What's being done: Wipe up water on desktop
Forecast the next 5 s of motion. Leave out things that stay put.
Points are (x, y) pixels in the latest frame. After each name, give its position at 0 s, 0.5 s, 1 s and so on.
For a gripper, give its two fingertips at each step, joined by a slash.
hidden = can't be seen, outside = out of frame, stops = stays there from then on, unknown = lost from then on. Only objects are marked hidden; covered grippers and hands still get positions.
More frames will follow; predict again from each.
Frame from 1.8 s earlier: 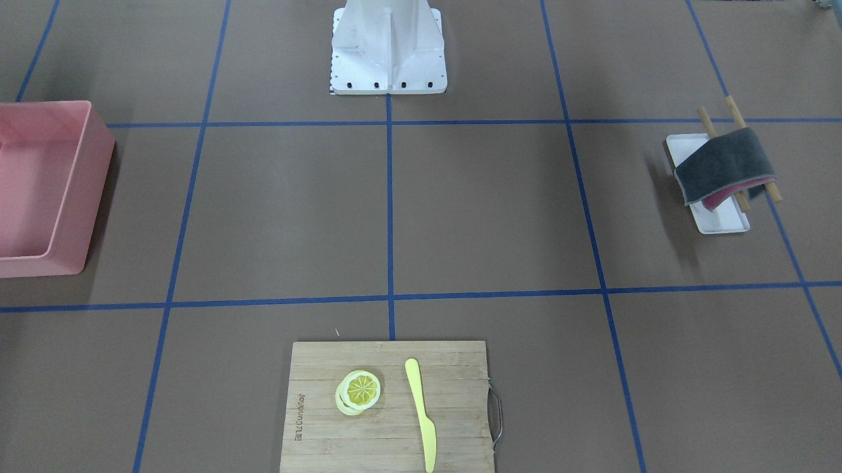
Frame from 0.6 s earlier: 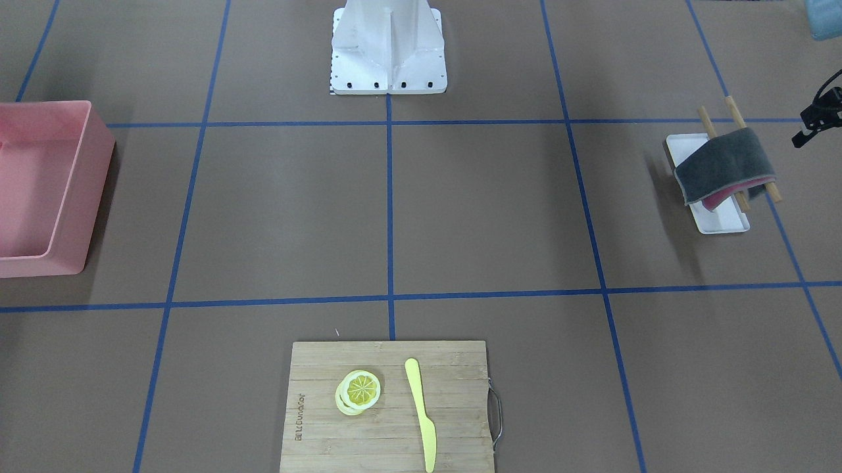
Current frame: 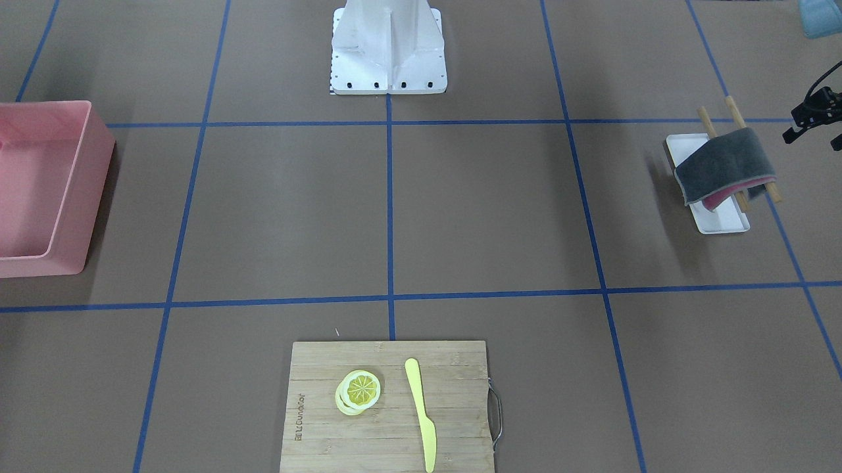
grey and pink cloth: (724, 167) (724, 167) (724, 167) (724, 167) (724, 167) (722, 166) (714, 165) (706, 163) (678, 161) (566, 159) (454, 157)
robot's left gripper: (832, 148)/(787, 141) (812, 149)/(770, 146) (777, 153)/(742, 154) (766, 156)/(746, 157) (765, 154)/(745, 155) (761, 153)/(750, 153) (757, 144)/(756, 144) (750, 131)/(748, 131) (704, 143)/(703, 143) (555, 154)/(554, 154) (447, 146)/(446, 147)
robot's right gripper: outside outside outside outside outside outside outside outside (84, 150)/(35, 167) (223, 150)/(176, 175) (306, 123)/(261, 155)

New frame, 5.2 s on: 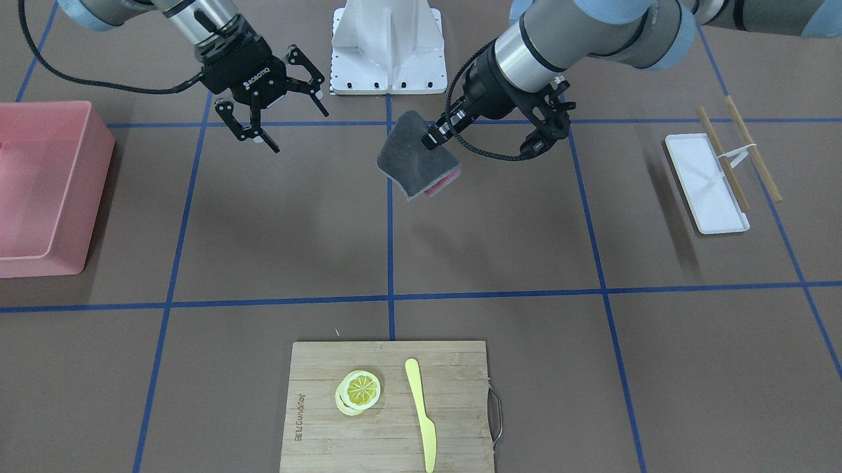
grey and pink cloth: (418, 156) (393, 148) (373, 138) (364, 127) (356, 115) (358, 110) (363, 107) (354, 106) (314, 109) (273, 112) (271, 127)
robot's left gripper: (428, 143)/(427, 143) (396, 133)/(395, 134) (380, 121)/(379, 122) (370, 110)/(369, 111) (364, 98)/(363, 99) (362, 96)/(361, 96) (365, 95)/(364, 95) (384, 99)/(376, 104) (442, 121)/(418, 141) (507, 151)/(483, 168) (566, 172)/(543, 189)
robot's right gripper: (324, 116)/(279, 149) (355, 103)/(312, 133) (366, 94)/(324, 123) (370, 90)/(329, 119) (372, 90)/(332, 117) (361, 100)/(353, 106) (359, 100)/(357, 102) (361, 96)/(359, 97) (343, 97)/(341, 98) (281, 98)/(279, 99) (235, 117)/(232, 117)

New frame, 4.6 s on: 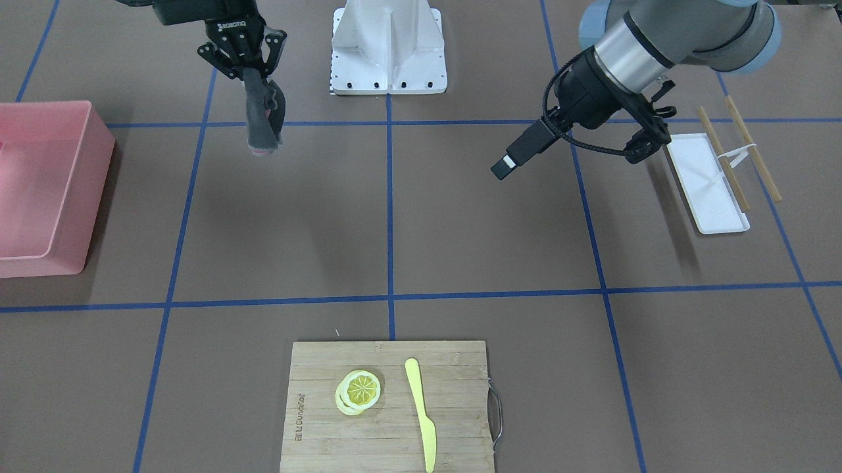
grey and pink cloth: (264, 113) (273, 130) (281, 148) (313, 155) (359, 153) (302, 164) (246, 175) (265, 173) (306, 164) (224, 167) (251, 169)
robot's left gripper: (519, 156)/(495, 173) (582, 175)/(558, 191) (673, 177)/(646, 187) (714, 175)/(688, 183) (722, 177)/(697, 186) (739, 180)/(714, 189) (779, 182)/(752, 188) (790, 181)/(762, 186) stops
robot's right gripper: (268, 101)/(266, 102) (234, 125)/(231, 124) (260, 142)/(257, 142) (320, 132)/(318, 132) (360, 136)/(358, 136) (276, 155)/(274, 155) (217, 165)/(215, 165) (268, 156)/(265, 156) (320, 141)/(317, 141) (213, 145)/(210, 145) (245, 146)/(242, 146)

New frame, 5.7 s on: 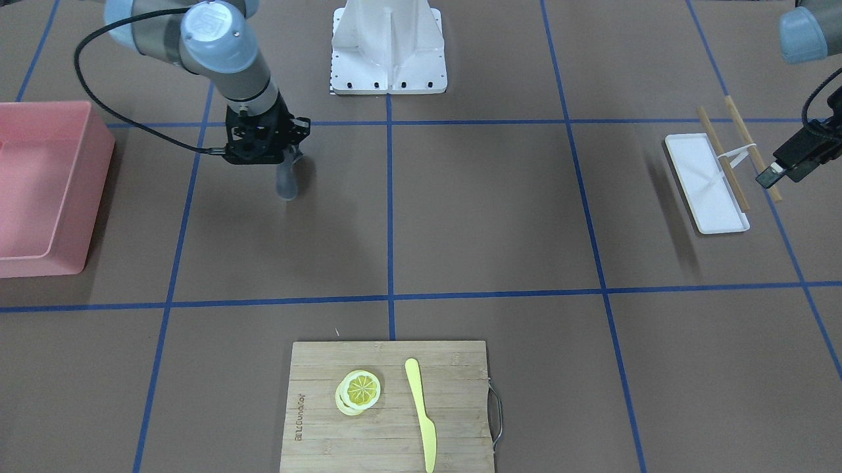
grey and pink cloth: (288, 172) (190, 182) (93, 191) (16, 198) stops
robot's left gripper: (790, 180)/(761, 185) (790, 180)/(762, 185) (790, 179)/(762, 184) (789, 178)/(761, 183) (791, 177)/(762, 181) (818, 179)/(779, 177) outside/(829, 177) outside outside/(829, 157) outside/(814, 151) outside/(804, 149)
robot's right gripper: (287, 149)/(284, 149) (139, 141)/(135, 141) outside outside outside outside outside outside outside stops

